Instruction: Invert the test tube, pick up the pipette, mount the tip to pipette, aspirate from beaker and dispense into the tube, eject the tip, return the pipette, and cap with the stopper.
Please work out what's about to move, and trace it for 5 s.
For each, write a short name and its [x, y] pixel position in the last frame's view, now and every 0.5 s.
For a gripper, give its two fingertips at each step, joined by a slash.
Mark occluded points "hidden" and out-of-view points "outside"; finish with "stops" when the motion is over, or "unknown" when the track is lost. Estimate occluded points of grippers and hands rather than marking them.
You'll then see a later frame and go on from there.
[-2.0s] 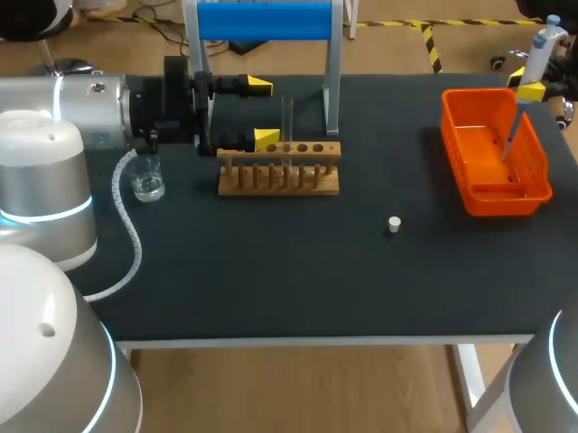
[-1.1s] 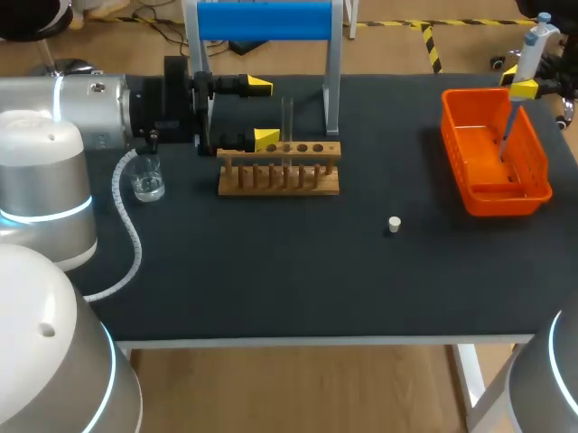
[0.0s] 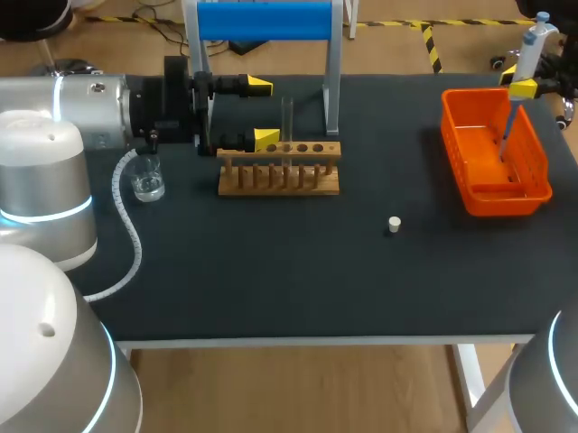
robot's left gripper: [273, 90]/[279, 130] [300, 74]/[309, 110] [361, 35]/[373, 66] [420, 18]/[435, 46] [435, 19]/[451, 47] [435, 19]/[451, 47] [435, 19]/[451, 47] [435, 19]/[451, 47] [450, 17]/[468, 42] [513, 1]/[527, 21] [530, 9]/[532, 11]

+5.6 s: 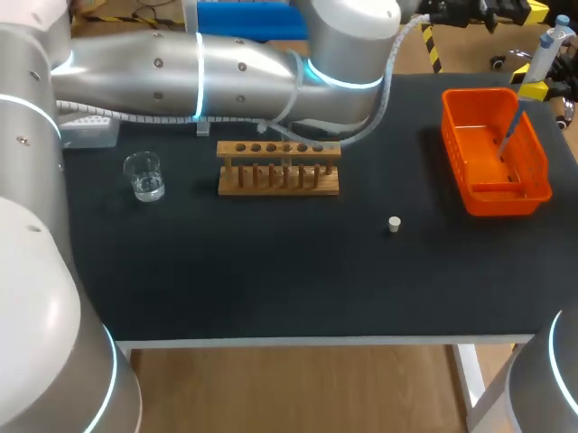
clear pipette tip: [503, 147] [503, 147] [503, 147] [503, 148] [503, 149] [495, 167] [491, 193] [489, 197] stops
robot's left gripper: [549, 10]/[549, 10] [555, 20]/[555, 20] [551, 26]/[551, 26] [550, 30]/[550, 30] [550, 33]/[550, 33] [548, 37]/[548, 37] [547, 26]/[547, 26] [538, 8]/[547, 22] [496, 8]/[507, 38] [441, 34]/[445, 67] [398, 66]/[403, 101]

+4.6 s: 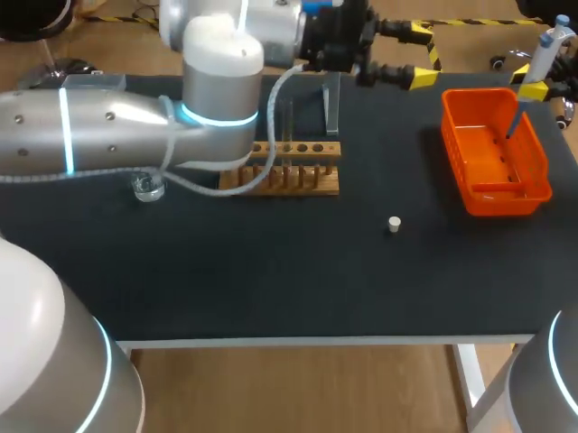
white and blue pipette: [537, 69] [537, 69] [537, 69] [537, 69] [537, 69] [537, 69] [537, 69] [509, 84] [467, 101] [408, 116] [381, 125]
robot's left gripper: [434, 39]/[437, 74] [388, 74]/[393, 109] [346, 93]/[352, 127] [331, 102]/[338, 136] [322, 103]/[331, 138] [319, 102]/[328, 137] stops
robot's right gripper: [517, 89]/[510, 80] [517, 89]/[511, 80] [517, 89]/[510, 80] [517, 89]/[511, 80] [517, 89]/[510, 80] [517, 89]/[510, 80] [517, 89]/[510, 80] [498, 107]/[490, 98] [445, 128]/[437, 118] [386, 140]/[378, 131] [354, 151]/[347, 142]

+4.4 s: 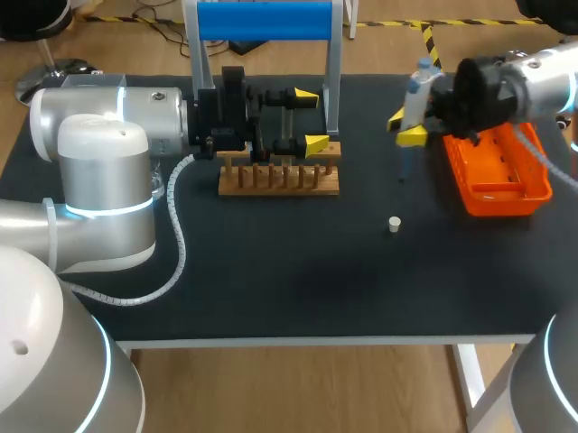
white and blue pipette: [414, 114] [387, 123] [363, 131] [348, 136] [333, 140] [321, 139] [317, 136] [318, 134] stops
robot's left gripper: [319, 102]/[328, 137] [320, 101]/[329, 137] [316, 103]/[326, 139] [316, 103]/[326, 139] [316, 103]/[326, 139] [316, 103]/[326, 139] [316, 103]/[326, 139] [318, 109]/[324, 132] [319, 116]/[322, 126] stops
robot's right gripper: [396, 138]/[389, 128] [357, 151]/[350, 142] [342, 154]/[336, 144] [325, 158]/[320, 148] [310, 163]/[307, 152] [296, 160]/[293, 150] [292, 156]/[290, 145] [293, 155]/[291, 145] [293, 155]/[291, 140] [328, 160]/[318, 126] [369, 123]/[365, 94]

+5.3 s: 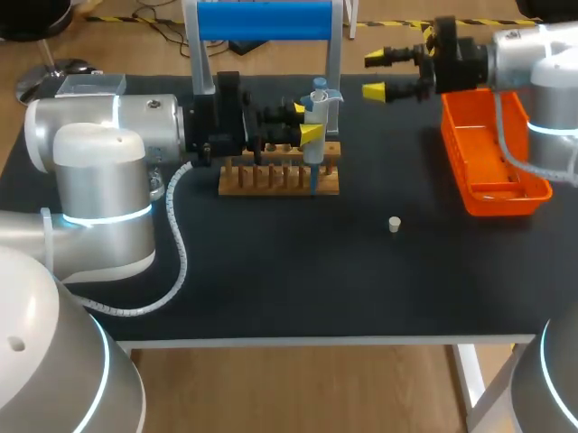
white and blue pipette: [316, 131] [316, 131] [316, 131] [316, 131] [307, 129] [240, 110] [188, 82] [177, 52] [194, 39] [202, 31] [209, 24]
robot's left gripper: [319, 116]/[322, 126] [319, 116]/[322, 126] [319, 116]/[322, 126] [319, 116]/[322, 126] [310, 114]/[313, 123] [240, 96]/[247, 104] [183, 64]/[190, 71] [175, 33]/[183, 38] [192, 22]/[200, 26] [201, 16]/[211, 19] [205, 11]/[215, 13]
robot's right gripper: [360, 91]/[360, 65] [338, 56]/[340, 29] [319, 42]/[323, 16] stops

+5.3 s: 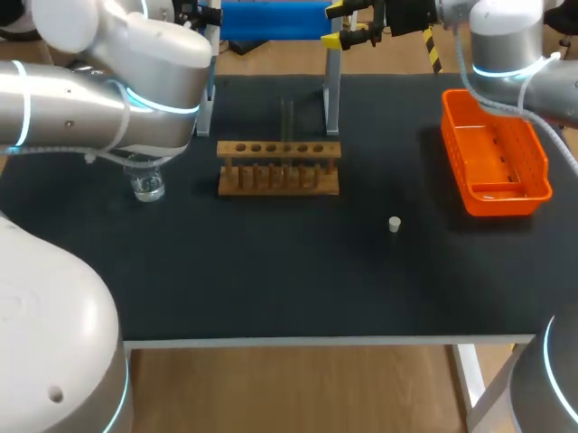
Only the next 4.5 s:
white and blue pipette: [212, 23] [217, 23] [219, 22] [221, 22] [222, 30] [222, 37] stops
robot's left gripper: [208, 11]/[219, 13] [212, 14]/[222, 16] [210, 18]/[221, 20] [213, 22]/[224, 24] [204, 20]/[241, 25] [218, 5]/[256, 17] [225, 31]/[253, 56] [218, 59]/[234, 89] [239, 75]/[249, 104] [264, 79]/[268, 107]

